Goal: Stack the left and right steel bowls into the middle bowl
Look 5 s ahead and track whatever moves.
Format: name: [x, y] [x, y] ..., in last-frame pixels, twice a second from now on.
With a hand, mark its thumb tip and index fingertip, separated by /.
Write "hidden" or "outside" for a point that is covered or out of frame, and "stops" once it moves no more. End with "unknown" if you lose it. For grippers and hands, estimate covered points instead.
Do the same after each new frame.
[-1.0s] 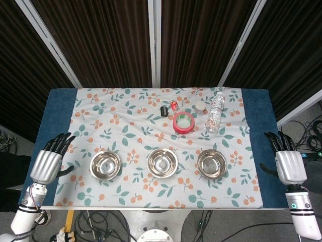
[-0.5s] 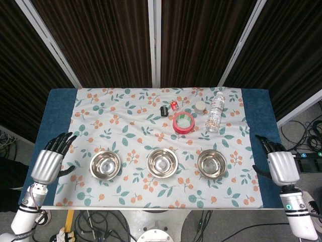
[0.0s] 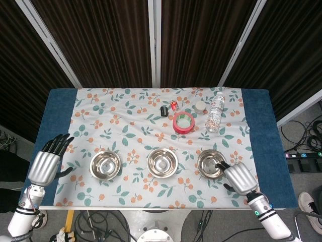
steel bowl: [212, 164] [212, 164] [212, 164] [217, 164] [208, 158] [179, 160] [168, 160] [162, 162] stops
left robot hand: [72, 168]/[74, 137] [70, 168]/[71, 137] [69, 168]/[71, 137] [69, 168]/[70, 137] [67, 166]/[67, 135] [62, 166]/[61, 136] [60, 166]/[58, 135] [64, 168]/[64, 137] [80, 172]/[82, 147] [105, 175]/[104, 164] [107, 178]/[108, 168]
right robot hand: [224, 185]/[215, 166] [219, 184]/[210, 166] [216, 181]/[209, 167] [214, 179]/[210, 167] [208, 175]/[202, 161] [179, 175]/[173, 161] [169, 175]/[163, 161] [179, 171]/[167, 154] [204, 165]/[190, 138] [233, 156]/[228, 127] [244, 155]/[241, 125]

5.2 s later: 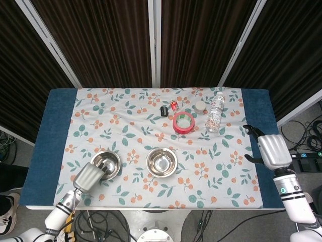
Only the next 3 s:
steel bowl: [105, 165] [105, 165] [103, 163] [116, 159] [150, 162] [164, 161] [162, 161]
left robot hand: [105, 178]/[107, 167] [107, 178]/[108, 168] [109, 177]/[109, 164] [121, 172]/[121, 162] [153, 177]/[153, 163] [160, 172]/[164, 160] [136, 155]/[140, 145]
right robot hand: [245, 155]/[243, 126] [249, 155]/[248, 127] [251, 157]/[251, 128] [255, 153]/[257, 124] [272, 148]/[279, 119] [280, 147]/[289, 118] [276, 149]/[284, 120]

